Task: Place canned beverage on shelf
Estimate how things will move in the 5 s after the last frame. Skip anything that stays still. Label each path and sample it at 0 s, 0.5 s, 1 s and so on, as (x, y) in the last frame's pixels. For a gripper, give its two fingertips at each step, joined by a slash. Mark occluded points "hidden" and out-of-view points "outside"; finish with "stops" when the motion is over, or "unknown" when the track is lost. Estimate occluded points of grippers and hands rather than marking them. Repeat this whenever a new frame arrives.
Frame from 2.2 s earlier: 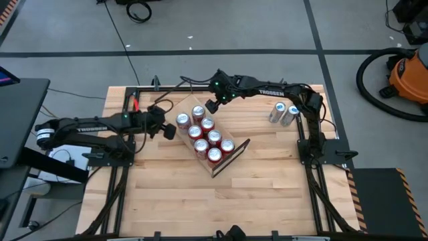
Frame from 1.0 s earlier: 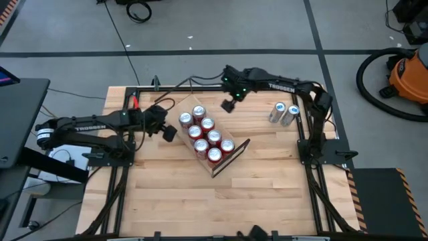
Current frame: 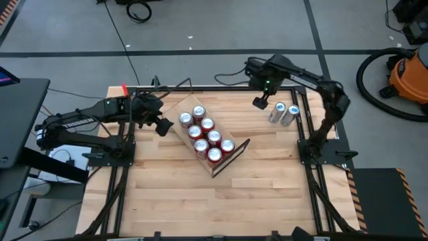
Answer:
slim blue and silver can: (277, 112) (277, 112) (277, 112) (277, 113) (276, 113) (275, 113) (274, 114) (270, 112) (265, 109) (255, 107) (242, 107)
robot's left gripper: (163, 114)/(174, 124) (163, 113)/(174, 124) (163, 113)/(174, 124) (163, 113)/(174, 124) (169, 114)/(178, 126) (169, 115)/(177, 127) (169, 115)/(177, 127) (169, 115)/(177, 127) (169, 113)/(178, 125) (190, 108)/(196, 121) (205, 97)/(211, 114)
robot's right gripper: (262, 106)/(271, 92) (270, 103)/(280, 91) (275, 115)/(284, 103) (275, 117)/(282, 106) (269, 111)/(273, 104) (268, 113)/(275, 102) (270, 115)/(279, 103) (269, 118)/(277, 110) (266, 117)/(273, 111) (246, 104)/(252, 97) (234, 106)/(240, 99)

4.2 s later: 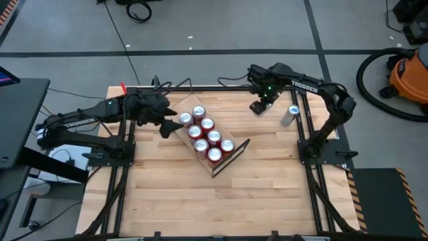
slim blue and silver can: (263, 108) (250, 107) (236, 107) (231, 107) (231, 108) (231, 109) (234, 106) (231, 104) (209, 103) (187, 103) (177, 101)
robot's left gripper: (177, 114)/(183, 126) (198, 106)/(203, 121) (214, 93)/(219, 111) (229, 101)/(231, 119) (229, 104)/(232, 117) (230, 105)/(232, 116) (230, 103)/(233, 114) (228, 100)/(231, 111) (202, 93)/(207, 104) (177, 97)/(184, 106) (174, 104)/(181, 111)
robot's right gripper: (260, 112)/(267, 106) (239, 103)/(245, 96) (231, 107)/(237, 100) (230, 112)/(235, 105) (232, 113)/(235, 103) (232, 116)/(233, 104) (231, 115)/(234, 102) (240, 104)/(245, 89) (255, 87)/(262, 73) (246, 91)/(253, 77) (242, 96)/(247, 82)

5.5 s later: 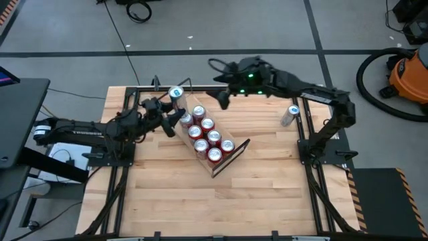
slim blue and silver can: (179, 100) (197, 105) (197, 106) (184, 108) (172, 107) (168, 112) (167, 112) (169, 112) (172, 111) stops
robot's left gripper: (180, 102)/(185, 110) (196, 104)/(202, 113) (198, 104)/(203, 113) (184, 100)/(191, 108) (170, 106)/(178, 113) (167, 111)/(174, 117) (165, 111)/(172, 117) (167, 107)/(173, 113) (170, 111)/(177, 116) (172, 111)/(179, 116) (174, 110)/(181, 116)
robot's right gripper: (206, 93)/(214, 80) (196, 91)/(205, 81) (195, 93)/(204, 82) (215, 79)/(226, 68) (224, 87)/(233, 75) (223, 97)/(232, 84) (224, 104)/(231, 92) (221, 106)/(229, 93) stops

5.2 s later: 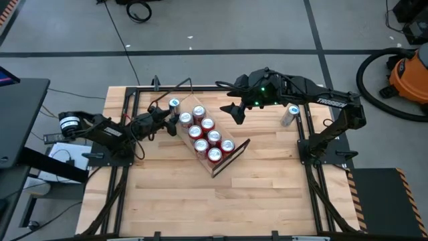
robot's left gripper: (175, 111)/(181, 117) (174, 112)/(183, 120) (173, 110)/(182, 118) (172, 106)/(180, 115) (169, 101)/(178, 110) (172, 95)/(181, 105) (180, 90)/(189, 101) (175, 84)/(185, 94) (174, 91)/(183, 103) stops
robot's right gripper: (220, 108)/(227, 95) (220, 108)/(227, 95) (220, 108)/(227, 95) (220, 108)/(227, 95) (219, 107)/(227, 94) (235, 106)/(243, 94) (266, 109)/(276, 99) (279, 109)/(292, 101) (284, 114)/(299, 107) (277, 118)/(292, 112) (284, 116)/(300, 111)

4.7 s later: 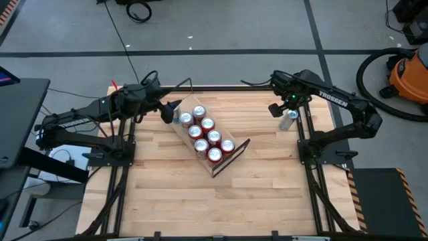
slim blue and silver can: (288, 120) (288, 120) (288, 120) (285, 118) (272, 108) (245, 96) (224, 98) (213, 108) stops
robot's left gripper: (172, 89)/(182, 100) (173, 90)/(182, 101) (173, 90)/(182, 101) (173, 90)/(182, 101) (190, 106)/(194, 118) (190, 108)/(194, 119) (189, 108)/(192, 120) (201, 102)/(202, 119) (209, 109)/(209, 124) stops
robot's right gripper: (278, 115)/(293, 109) (283, 120)/(299, 115) (281, 121)/(297, 118) (283, 123)/(294, 120) (270, 112)/(278, 107) (242, 102)/(249, 95) (220, 97)/(223, 87) (216, 116)/(216, 104) (213, 117)/(214, 105) (213, 117)/(213, 104) (212, 111)/(215, 93)

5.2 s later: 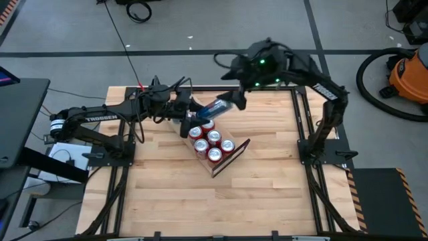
slim blue and silver can: (214, 109) (209, 92) (207, 89) (204, 85) (202, 81) (203, 82) (204, 82) (206, 82) (205, 80) (202, 76) (200, 72)
robot's left gripper: (209, 110)/(209, 121) (203, 93)/(207, 105) (192, 78)/(199, 90) (192, 76)/(199, 88) (191, 74)/(200, 86) (193, 75)/(201, 86) (193, 75)/(201, 86) (190, 74)/(201, 88) (184, 77)/(197, 92) (167, 87)/(181, 100) (164, 82)/(175, 96)
robot's right gripper: (216, 98)/(221, 81) (235, 69)/(245, 57) (217, 82)/(229, 72) (212, 81)/(223, 69) (205, 84)/(215, 73) (197, 84)/(205, 74) (198, 83)/(204, 76) (202, 83)/(207, 76) (206, 79)/(211, 73) (208, 72)/(214, 66) (199, 70)/(205, 65)

